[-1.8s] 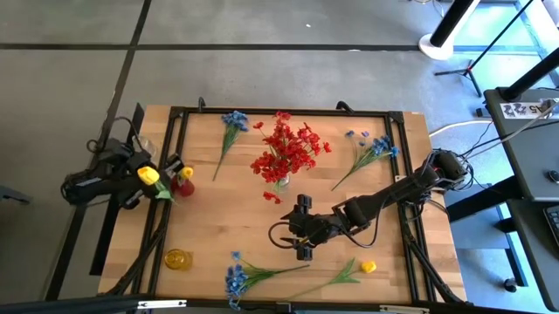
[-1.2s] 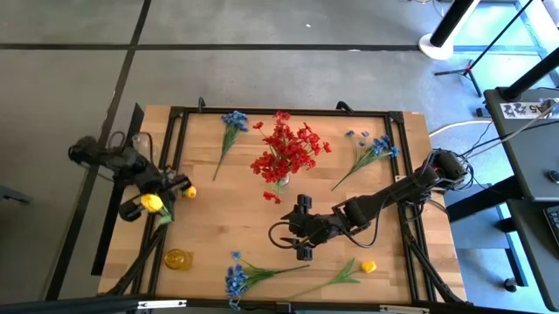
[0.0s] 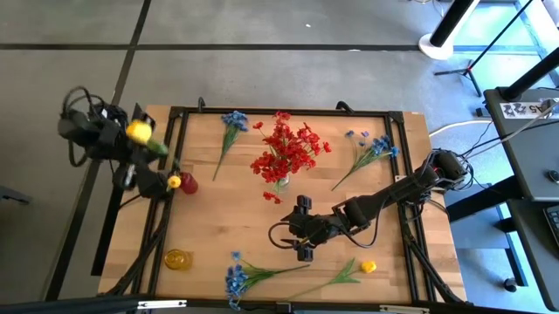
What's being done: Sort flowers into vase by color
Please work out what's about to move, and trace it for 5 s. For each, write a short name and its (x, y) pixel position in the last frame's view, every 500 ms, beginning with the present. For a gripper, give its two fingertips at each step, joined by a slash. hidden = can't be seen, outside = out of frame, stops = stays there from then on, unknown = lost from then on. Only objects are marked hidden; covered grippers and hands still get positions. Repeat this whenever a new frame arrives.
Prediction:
yellow tulip: (151, 144) (172, 129) (184, 142) (180, 136) (179, 130) (179, 130) (180, 132) (183, 146) (180, 164) (173, 178) (172, 177)
robot's left gripper: (170, 153)/(170, 154) (183, 132)/(183, 132) (193, 152)/(193, 153) (187, 142)/(187, 142) (185, 141)/(186, 141) (186, 139)/(186, 139) (187, 141)/(187, 142) (189, 149)/(190, 150) (185, 165)/(185, 171) (164, 170)/(163, 176) (166, 153)/(165, 158)

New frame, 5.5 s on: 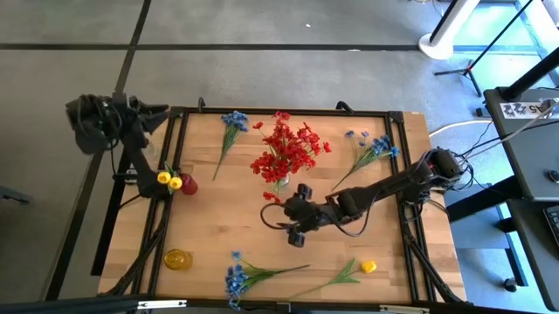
yellow tulip: (341, 277) (341, 277) (339, 273) (336, 263) (332, 253) (332, 247) (333, 246) (331, 242) (327, 235) (323, 229) (314, 224)
blue flower bunch: (252, 277) (252, 277) (251, 277) (251, 277) (250, 277) (247, 274) (245, 273) (244, 272) stops
robot's left gripper: (170, 108)/(172, 114) (182, 131)/(183, 140) (183, 133)/(183, 144) (184, 137)/(183, 147) (184, 136)/(183, 146) (184, 136)/(183, 146) (184, 136)/(183, 146) (184, 136)/(183, 146) (177, 169)/(172, 178) (155, 187)/(155, 187) (170, 210)/(170, 210)
robot's right gripper: (277, 224)/(281, 207) (299, 241)/(308, 227) (319, 250)/(332, 240) (341, 286)/(357, 283) (342, 258)/(357, 255) (334, 227)/(349, 225) (345, 246)/(354, 233) (358, 246)/(358, 230) (357, 237)/(357, 235) (345, 228)/(345, 227) (337, 217)/(337, 217)

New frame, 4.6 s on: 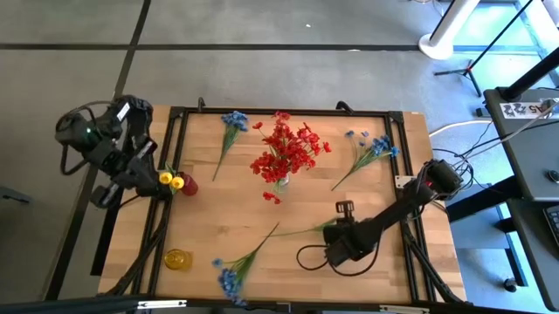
yellow tulip: (322, 228) (312, 223) (293, 233) (258, 183) (239, 168) (233, 166) (232, 178) (232, 176) (235, 171) (220, 154) (198, 148)
robot's left gripper: (153, 190)/(153, 190) (176, 210)/(176, 210) (192, 157)/(192, 158) (198, 146)/(194, 157) (225, 152)/(225, 164) (230, 146)/(231, 157) (221, 150)/(219, 160) (238, 160)/(236, 171) (239, 158)/(239, 160) (230, 151)/(230, 151) (186, 117)/(186, 118)
robot's right gripper: (341, 224)/(341, 223) (334, 216)/(334, 216) (303, 219)/(303, 218) (263, 162)/(263, 162) (238, 142)/(238, 142) (227, 137)/(227, 137) (225, 156)/(225, 156) (227, 150)/(226, 151) (233, 144)/(232, 144) (237, 147)/(231, 151) (263, 141)/(264, 132)

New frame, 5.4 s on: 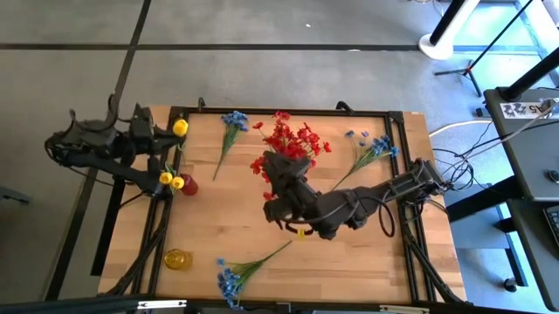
yellow tulip: (179, 145) (173, 143) (170, 142) (172, 145) (175, 155) (179, 167) stops
robot's left gripper: (186, 137)/(186, 137) (174, 136)/(174, 137) (173, 134)/(173, 134) (174, 138)/(174, 138) (178, 148)/(178, 152) (164, 170)/(164, 175) (153, 129)/(155, 134) (192, 119)/(198, 124) (211, 109)/(217, 113) (223, 127)/(228, 130) (226, 134)/(234, 138)
robot's right gripper: (262, 160)/(265, 149) (265, 160)/(270, 149) (266, 160)/(271, 148) (267, 159)/(272, 148) (269, 160)/(274, 148) (269, 160)/(274, 148) (267, 161)/(274, 148) (250, 182)/(256, 166) (256, 204)/(261, 189) (274, 224)/(281, 208) (277, 222)/(289, 198)

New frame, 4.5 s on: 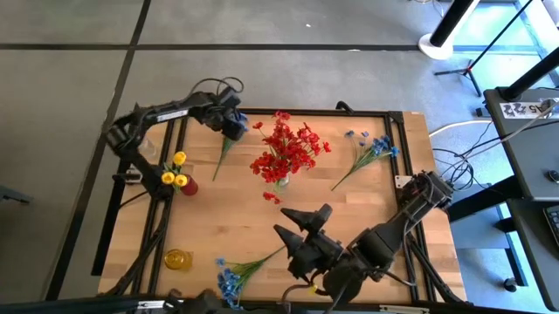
blue flower bunch: (230, 136) (228, 136) (228, 133) (228, 122) (197, 146) (188, 194) (170, 260) (150, 274) (145, 240) (161, 242) (177, 244)
robot's left gripper: (223, 127)/(228, 130) (226, 134)/(234, 138) (231, 131)/(232, 131) (234, 123)/(234, 123) (181, 146)/(181, 147) (190, 207)/(189, 208) (166, 260)/(165, 261) (158, 271)/(157, 271) (152, 244)/(152, 245) (149, 236)/(148, 237) (178, 242)/(178, 243)
robot's right gripper: (274, 224)/(281, 208) (277, 222)/(289, 198) (280, 219)/(293, 197) (285, 218)/(299, 195) (281, 217)/(296, 193) (286, 209)/(304, 186) (291, 213)/(312, 190) (289, 216)/(310, 192) (289, 216)/(309, 192) (289, 216)/(309, 192) (283, 212)/(303, 187)

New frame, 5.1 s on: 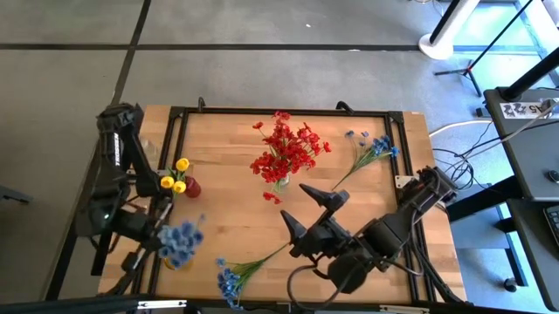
blue flower bunch: (180, 244) (164, 254) (151, 256) (154, 255) (163, 261) (160, 265) (150, 270) stops
robot's left gripper: (183, 246)/(183, 247) (157, 258)/(156, 259) (154, 259)/(153, 260) (156, 257)/(155, 258) (162, 258)/(156, 263) (157, 258)/(152, 261) (150, 257)/(145, 260) (159, 238)/(153, 243) (174, 214)/(170, 221) (139, 248)/(130, 255) (209, 253)/(206, 256)
robot's right gripper: (282, 210)/(301, 185) (288, 218)/(305, 192) (290, 216)/(308, 191) (289, 217)/(307, 192) (289, 218)/(307, 192) (282, 227)/(293, 198) (276, 231)/(280, 201) (277, 238)/(279, 208) (268, 265)/(264, 238) (262, 275)/(255, 248) (256, 283)/(247, 257)

